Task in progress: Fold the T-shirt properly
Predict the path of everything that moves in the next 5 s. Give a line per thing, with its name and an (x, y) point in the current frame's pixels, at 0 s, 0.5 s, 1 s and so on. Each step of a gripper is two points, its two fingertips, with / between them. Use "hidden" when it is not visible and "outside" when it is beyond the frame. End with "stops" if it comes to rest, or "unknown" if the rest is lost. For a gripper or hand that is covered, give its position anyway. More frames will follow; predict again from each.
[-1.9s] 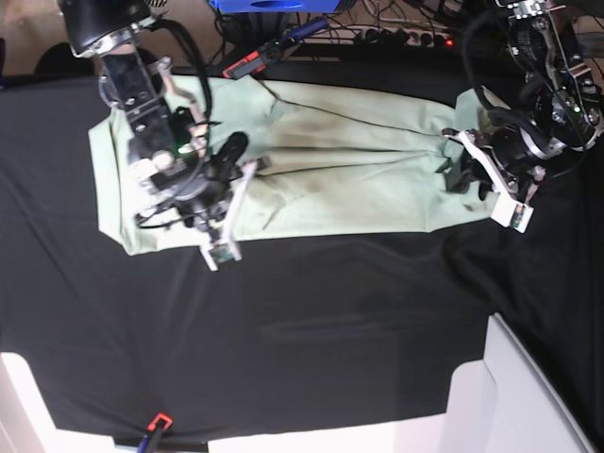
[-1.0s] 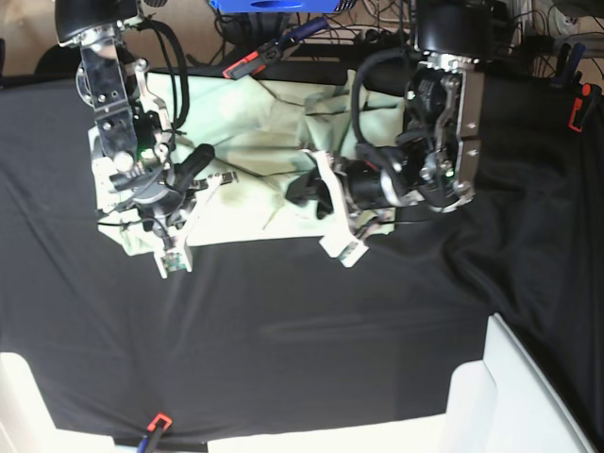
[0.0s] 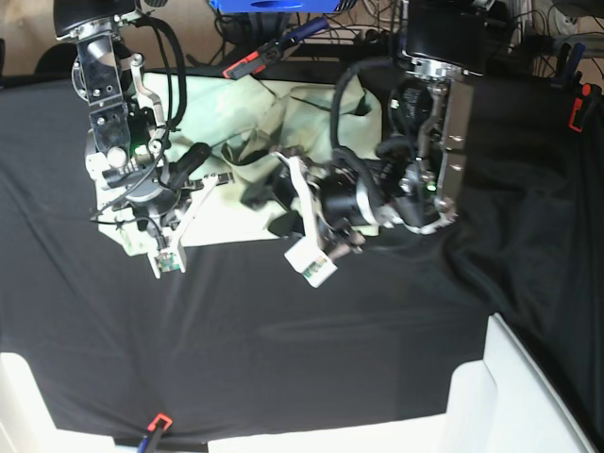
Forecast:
robot's left gripper: (274, 216)/(252, 191) (519, 178)/(519, 178) (551, 119)/(551, 119) (553, 117)/(553, 117) (551, 115)/(551, 115) (547, 108)/(547, 108) stops
robot's right gripper: (180, 218)/(179, 218) (236, 187)/(235, 187) (287, 151)/(262, 187) (288, 133)/(269, 169) (277, 138)/(262, 164) (274, 168)/(271, 173) (232, 191)/(232, 192) (260, 186)/(240, 212) (279, 156)/(263, 183) (266, 159)/(259, 171) (249, 190)/(248, 192)

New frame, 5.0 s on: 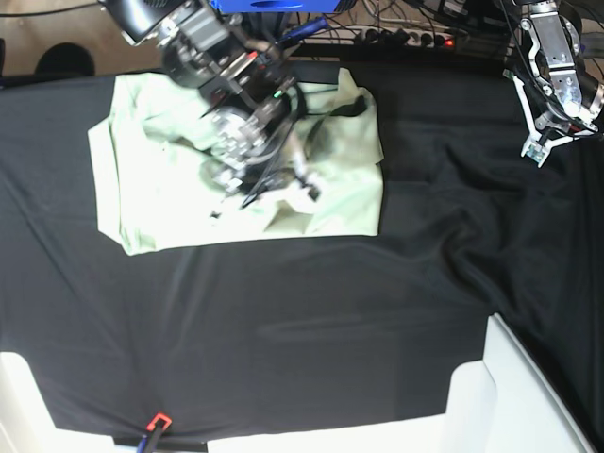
robot's left gripper: (545, 109)/(545, 109) (546, 110)/(546, 110) (546, 108)/(546, 108) (545, 108)/(545, 108) (576, 119)/(576, 118) outside outside outside stops
robot's right gripper: (249, 190)/(248, 192) (214, 208)/(213, 209) (182, 228)/(181, 229) (186, 224)/(164, 250) (239, 177)/(215, 200) (252, 125)/(229, 146) (280, 98)/(255, 117) (305, 96)/(282, 117) (298, 95)/(283, 110) (270, 117)/(269, 118) (241, 121)/(240, 121)

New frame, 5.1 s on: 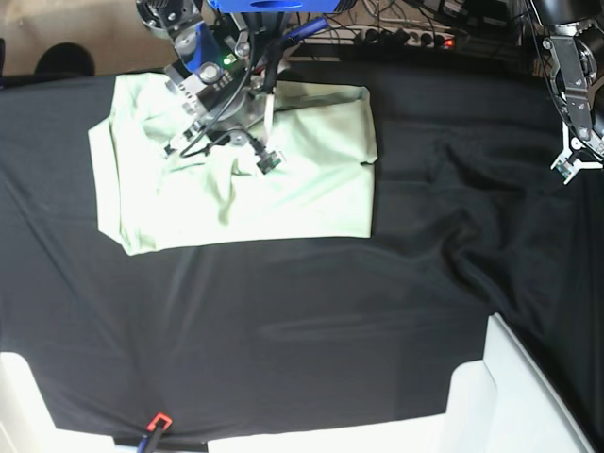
light green T-shirt: (231, 160) (231, 160) (231, 160) (231, 160) (231, 160) (231, 160) (231, 160) (231, 160) (237, 161) (201, 164) (164, 166)
robot's left gripper: (602, 133)/(601, 132) (601, 132)/(601, 132) (592, 133)/(592, 133) (593, 133)/(593, 133) (593, 133)/(593, 133) (592, 133)/(592, 133) (585, 130)/(585, 130) (583, 130)/(583, 129) stops
robot's right gripper: (234, 124)/(233, 125) (231, 147)/(231, 148) (215, 125)/(214, 125) (204, 101)/(202, 102) (123, 172)/(72, 188) (95, 168)/(54, 164) (93, 167)/(71, 151) (141, 164)/(115, 153) (186, 159)/(158, 155) (193, 142)/(186, 141) (98, 156)/(94, 156)

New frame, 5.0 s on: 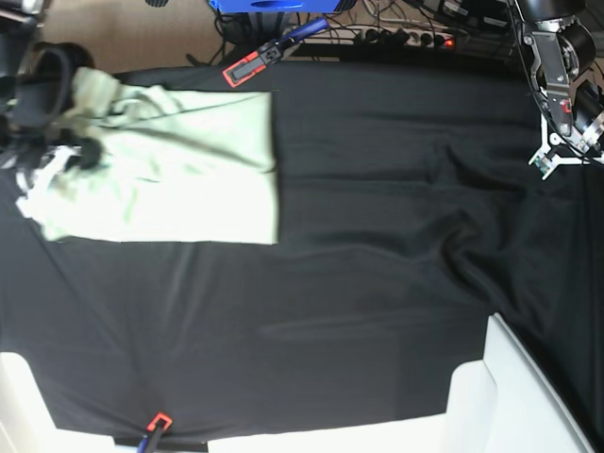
light green T-shirt: (164, 166) (148, 183) (163, 187) (164, 186) (174, 186) (184, 187) (191, 188) stops
robot's left gripper: (580, 128)/(580, 128) (580, 128)/(580, 128) (580, 128)/(579, 128) (568, 132)/(568, 132) (564, 134)/(564, 133) (557, 130)/(557, 130) (558, 136)/(558, 136) (558, 136)/(557, 136) (556, 145)/(556, 145) (519, 147)/(518, 147) (453, 173)/(404, 153)
robot's right gripper: (98, 156)/(94, 156) (80, 205)/(75, 203) (123, 200)/(118, 197) (131, 185)/(125, 184) (172, 181)/(166, 182) (173, 191)/(167, 193) (223, 177)/(181, 192) (218, 202)/(170, 210) (254, 158)/(211, 179) (170, 222)/(122, 229) (136, 209)/(90, 211)

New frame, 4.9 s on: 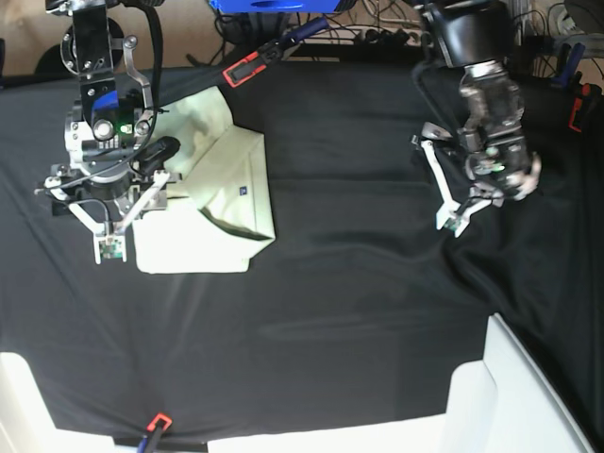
robot's left gripper: (464, 171)/(424, 151) (381, 165)/(336, 153) (299, 168)/(262, 150) (280, 163)/(244, 151) (252, 176)/(216, 164) (298, 208)/(260, 202) (267, 181)/(226, 170) (235, 173)/(194, 158) (299, 201)/(257, 199) (265, 182)/(220, 183) (237, 177)/(193, 181)
robot's right gripper: (134, 211)/(88, 212) (136, 193)/(92, 189) (138, 177)/(96, 174) (138, 173)/(95, 169) (138, 167)/(95, 164) (126, 170)/(84, 165) stops

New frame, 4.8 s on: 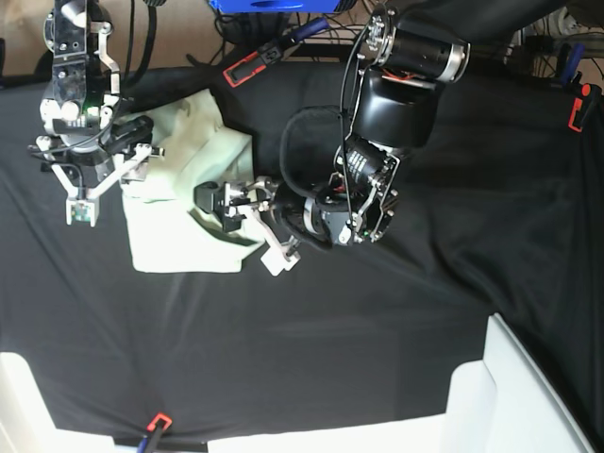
light green T-shirt: (188, 187) (188, 188) (189, 187) (188, 186) (188, 185) (196, 199) (250, 201) (255, 232) (252, 235) (243, 237) (243, 237)
robot's left gripper: (248, 180)/(203, 186) (234, 182)/(189, 184) (229, 176)/(182, 172) (225, 175)/(180, 165) (209, 154)/(204, 152) (221, 186)/(216, 184) (292, 197)/(288, 193) (295, 249)/(294, 243) (288, 254)/(288, 247) (278, 264)/(279, 257) (280, 272)/(282, 251)
robot's right gripper: (126, 174)/(83, 169) (125, 174)/(82, 169) (125, 174)/(83, 169) (125, 174)/(83, 169) (124, 177)/(81, 172) (105, 177)/(64, 170) (99, 178)/(58, 169) (102, 178)/(61, 169) (102, 169)/(61, 161) (106, 169)/(65, 160) (105, 175)/(64, 165)

